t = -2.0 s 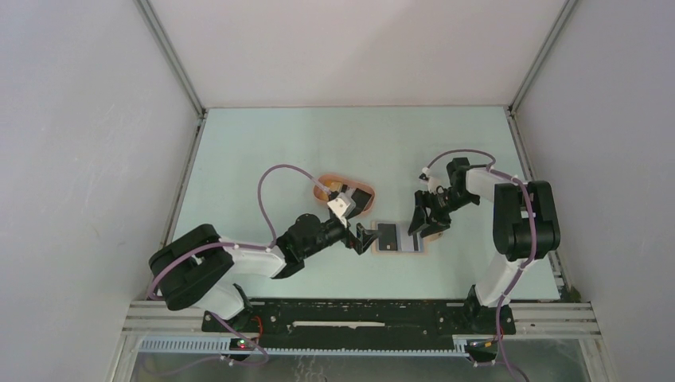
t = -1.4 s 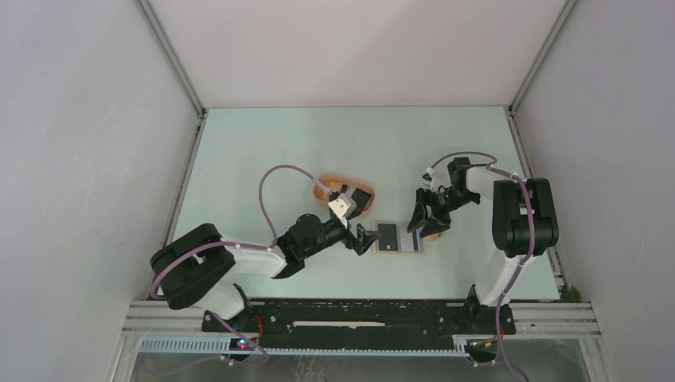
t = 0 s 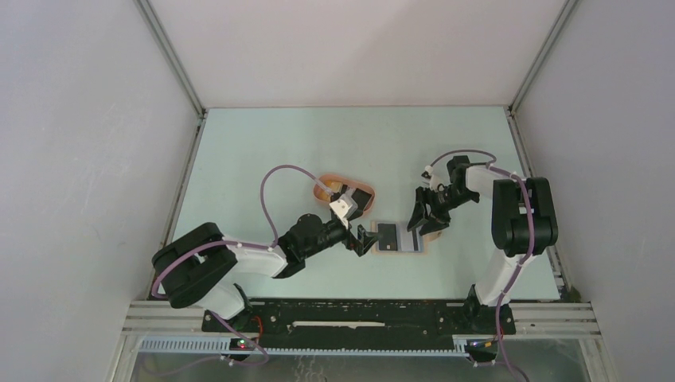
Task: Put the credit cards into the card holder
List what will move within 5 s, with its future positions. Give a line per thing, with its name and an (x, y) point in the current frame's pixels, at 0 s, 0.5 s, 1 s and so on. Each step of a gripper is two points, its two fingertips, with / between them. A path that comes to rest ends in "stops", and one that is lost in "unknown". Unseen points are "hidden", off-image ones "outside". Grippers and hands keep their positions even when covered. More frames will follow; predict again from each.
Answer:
robot's right gripper: (409, 229)/(421, 233) (408, 228)/(420, 233) (405, 230)/(416, 234) (402, 228)/(413, 233) (402, 226)/(412, 230) (408, 226)/(420, 229) (405, 229)/(417, 231) (402, 230)/(414, 232) (404, 226)/(413, 227) (402, 226)/(406, 227) (397, 231)/(401, 232)

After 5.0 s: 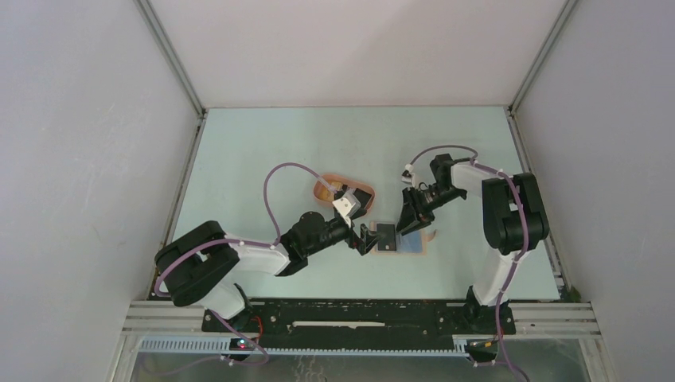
robot's left gripper: (367, 212)/(384, 233) (367, 212)/(384, 233) (360, 202)/(380, 221) (329, 184)/(354, 194) (325, 179)/(347, 187) (300, 176)/(314, 173) (312, 191)/(320, 189) (314, 198)/(319, 196) stops
robot's right gripper: (396, 232)/(401, 233) (390, 235)/(396, 236) (410, 226)/(418, 225) (416, 202)/(426, 195) (390, 189)/(398, 181) (348, 195)/(358, 196) (335, 187)/(346, 190) (334, 190)/(348, 193) (333, 193)/(347, 196) (329, 191)/(341, 195) (328, 186)/(338, 191)

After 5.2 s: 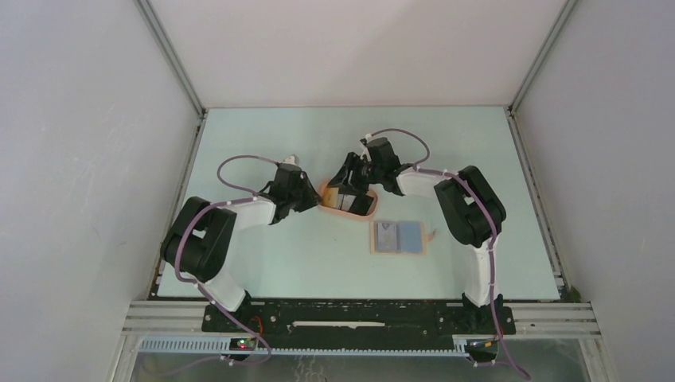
white credit card: (346, 201) (347, 203) (347, 203) (348, 203) (348, 204) (348, 203) (349, 202) (351, 199) (359, 192) (376, 197) (388, 214)
robot's left gripper: (317, 202)/(322, 200) (318, 204)/(323, 202) (319, 204)/(323, 202) (318, 204)/(323, 202) (317, 201)/(324, 198) (316, 199)/(323, 196) (314, 199)/(321, 196) (306, 200)/(316, 197) (299, 194)/(314, 193) (311, 189)/(324, 202) (354, 210)/(363, 237)
robot's right gripper: (328, 186)/(338, 192) (323, 193)/(330, 198) (325, 194)/(334, 198) (329, 193)/(336, 198) (333, 191)/(339, 197) (339, 192)/(344, 196) (345, 196)/(345, 196) (351, 196)/(351, 196) (359, 192)/(359, 192) (385, 191)/(385, 191) (395, 218)/(395, 218)

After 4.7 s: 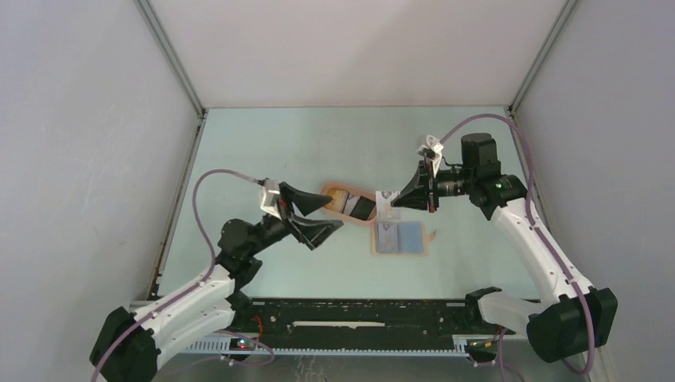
white credit card: (387, 206) (389, 221) (388, 220) (387, 219) (386, 229) (386, 229) (386, 227) (405, 223) (409, 228) stops
robot's left gripper: (332, 198)/(342, 220) (367, 217)/(373, 242) (384, 221)/(385, 227) (385, 225)/(385, 225) (381, 236)/(381, 236) (380, 236)/(380, 236) (376, 228)/(378, 234) (343, 206)/(359, 226) (354, 223)/(371, 239) (350, 234)/(369, 242) (353, 236)/(372, 242)
robot's right gripper: (391, 203)/(391, 203) (394, 218)/(394, 218) (393, 217)/(393, 217) (394, 225)/(393, 211) (394, 222)/(393, 210) (392, 221)/(392, 213) (390, 219)/(390, 219) (413, 215)/(413, 215) (418, 220)/(418, 220) stops

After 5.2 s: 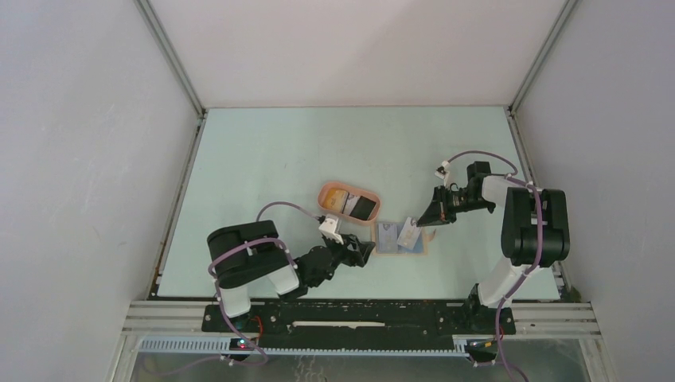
white credit card: (409, 233) (405, 234) (402, 237) (400, 240) (398, 240) (396, 241) stops
robot's right gripper: (417, 224)/(417, 224) (412, 225)/(412, 225) (406, 227)/(406, 227) (407, 230)/(407, 230) (405, 230)/(405, 230) (403, 230)/(403, 230) (397, 231)/(397, 231) (395, 229)/(402, 230) (401, 222)/(408, 221) (400, 231)/(400, 230) (405, 238)/(405, 238)

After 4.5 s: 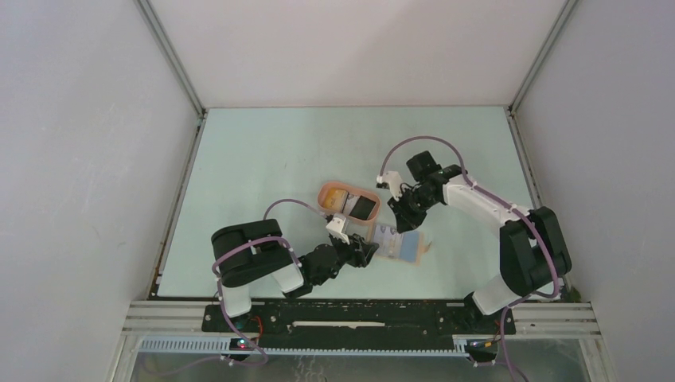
robot's right gripper: (400, 230)/(400, 229) (405, 238)/(405, 237) (403, 240)/(403, 240) (397, 240)/(397, 240) (392, 241)/(393, 240) (390, 239)/(392, 238) (394, 234)/(394, 234) (393, 237)/(393, 237) (387, 239)/(387, 239) (391, 241)/(391, 241) (402, 241)/(402, 240)

